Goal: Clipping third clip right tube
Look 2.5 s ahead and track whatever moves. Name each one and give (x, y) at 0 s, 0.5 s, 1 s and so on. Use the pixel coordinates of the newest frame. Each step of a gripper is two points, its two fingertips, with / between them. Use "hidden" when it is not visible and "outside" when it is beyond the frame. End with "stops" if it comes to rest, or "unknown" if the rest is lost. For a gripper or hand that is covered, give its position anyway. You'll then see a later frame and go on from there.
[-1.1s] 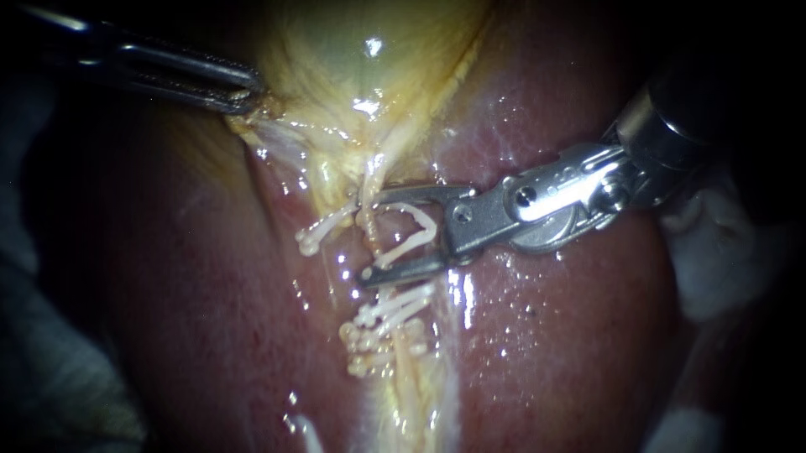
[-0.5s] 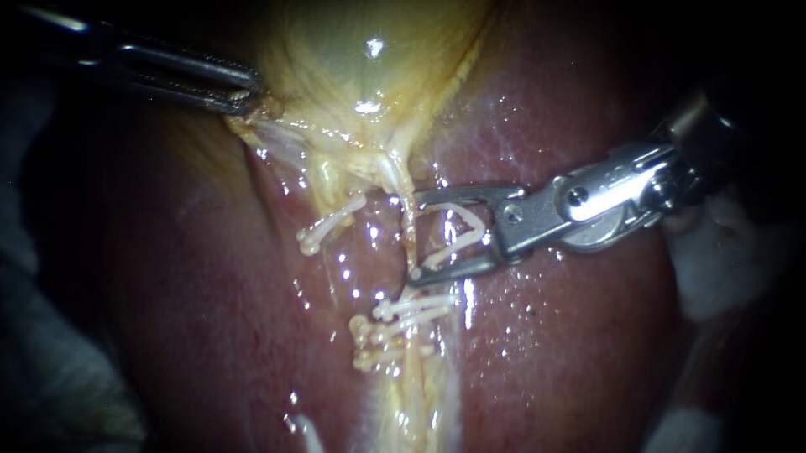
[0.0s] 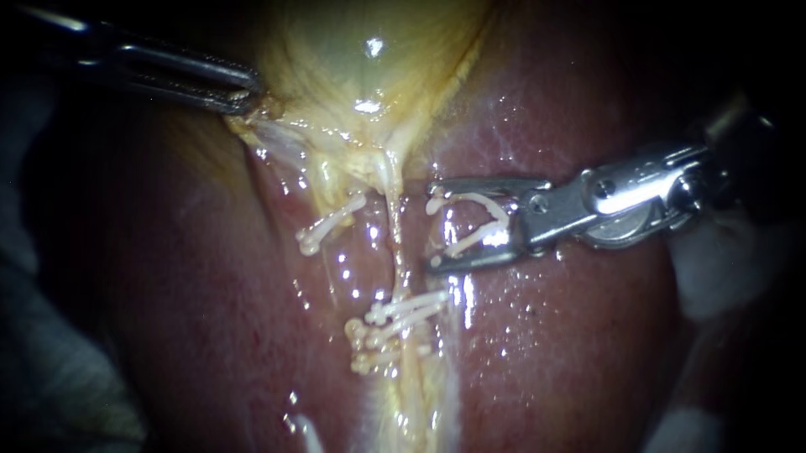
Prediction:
white surgical clip: (471, 224) (458, 235) (428, 234) (400, 232) (390, 230) (387, 228)
right gripper: (429, 187)/(428, 266) (422, 211)/(409, 277) (392, 209)/(377, 268) (365, 209)/(350, 260) (351, 216)/(342, 258) (343, 232)/(338, 255)

